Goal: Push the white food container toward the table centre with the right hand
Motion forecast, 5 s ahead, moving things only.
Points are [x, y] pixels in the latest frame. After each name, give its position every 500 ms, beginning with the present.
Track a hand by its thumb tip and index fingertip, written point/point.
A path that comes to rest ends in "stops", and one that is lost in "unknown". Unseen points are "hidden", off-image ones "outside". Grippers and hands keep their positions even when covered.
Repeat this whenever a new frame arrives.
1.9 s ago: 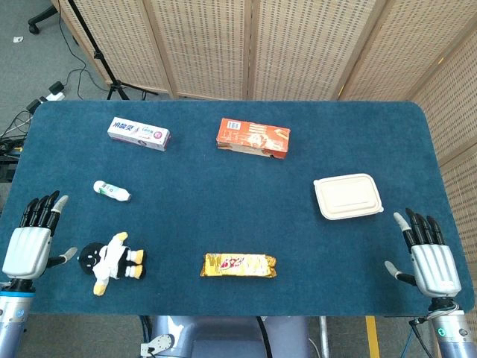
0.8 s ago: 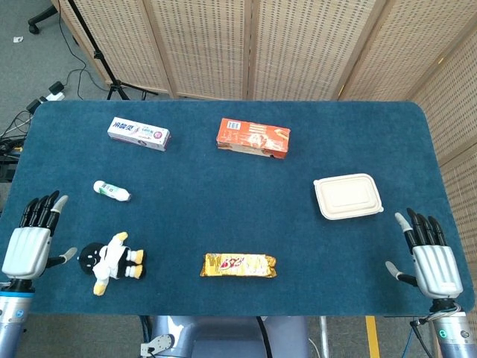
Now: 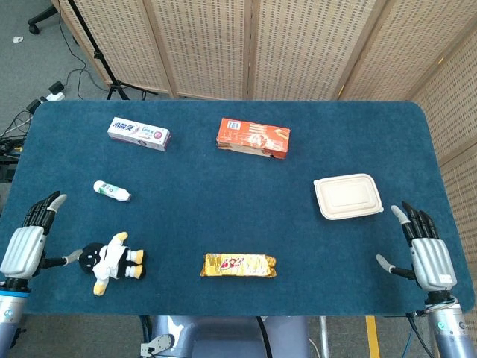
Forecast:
white food container: [348, 197] [348, 197] [348, 197] [348, 197] [348, 197] [346, 197] [336, 199] [327, 200] [327, 200] [319, 194] [311, 193]
right robot hand: [377, 256]/[392, 207] [360, 241]/[374, 192] [362, 221]/[374, 179] [362, 216]/[376, 178] [367, 215]/[382, 179] [362, 218]/[376, 184] [347, 224]/[358, 189] [341, 227]/[351, 191] [339, 231]/[352, 195] [332, 234]/[344, 197] [326, 237]/[337, 198]

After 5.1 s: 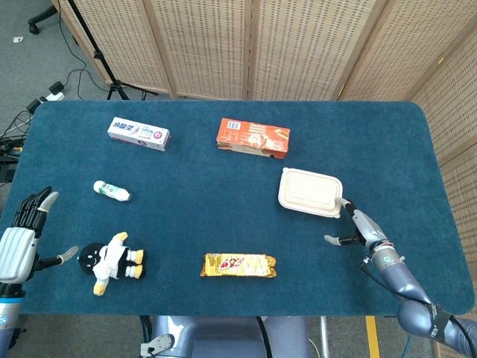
white food container: [310, 192] [303, 195] [293, 191] [286, 188] [280, 185] [271, 183] [263, 181] [257, 178] [250, 175] [242, 174] [238, 173]
left robot hand: [78, 248]/[57, 192] [78, 248]/[58, 193] [78, 248]/[59, 193] [78, 248]/[59, 193] [79, 249]/[61, 194] [80, 249]/[62, 195] [80, 249]/[62, 195] [81, 250]/[63, 195] [81, 250]/[64, 195] stops
right robot hand: [325, 237]/[336, 198] [318, 233]/[329, 195] [309, 238]/[319, 199] [302, 237]/[311, 198] [297, 234]/[305, 194] [288, 236]/[295, 195] [280, 235]/[286, 194] [275, 231]/[279, 190] [268, 230]/[272, 189] [260, 232]/[263, 190] [255, 230]/[258, 188]

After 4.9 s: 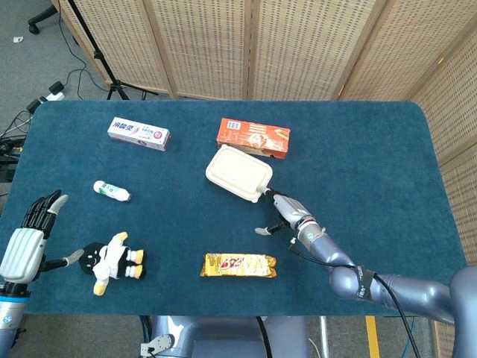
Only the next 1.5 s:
right robot hand: [256, 230]/[258, 188] [254, 230]/[256, 187] [276, 222]/[280, 179] [307, 219]/[314, 175]

